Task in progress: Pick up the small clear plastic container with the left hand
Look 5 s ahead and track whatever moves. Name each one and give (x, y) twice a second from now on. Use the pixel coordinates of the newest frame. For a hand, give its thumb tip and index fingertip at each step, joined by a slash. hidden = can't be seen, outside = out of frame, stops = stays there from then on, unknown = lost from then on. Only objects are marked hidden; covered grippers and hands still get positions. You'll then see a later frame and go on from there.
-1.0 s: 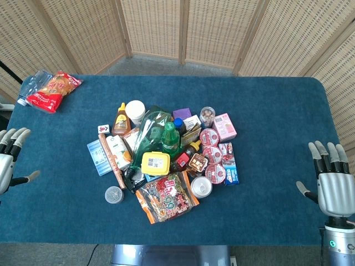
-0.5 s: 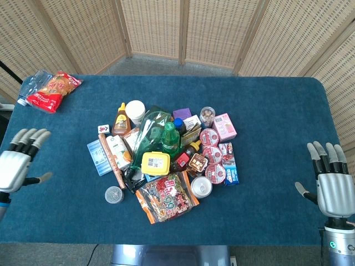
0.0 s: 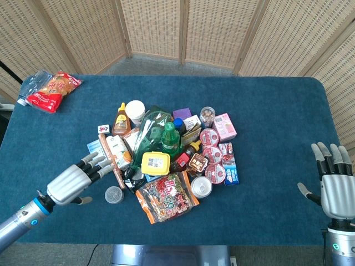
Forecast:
small clear round plastic container: (114, 195) (114, 195) (114, 195) (114, 195) (114, 195) (114, 195) (113, 197) (111, 198) (105, 199) (99, 179) (98, 156)
left robot hand: (91, 199)/(113, 167) (90, 208)/(114, 182) (91, 211)/(116, 178) (93, 212)/(119, 178) (97, 212)/(123, 178) (99, 214)/(125, 181) (100, 213)/(125, 182) (102, 209)/(126, 180) (100, 209)/(116, 190) (96, 191)/(106, 170) (95, 169)/(103, 145)

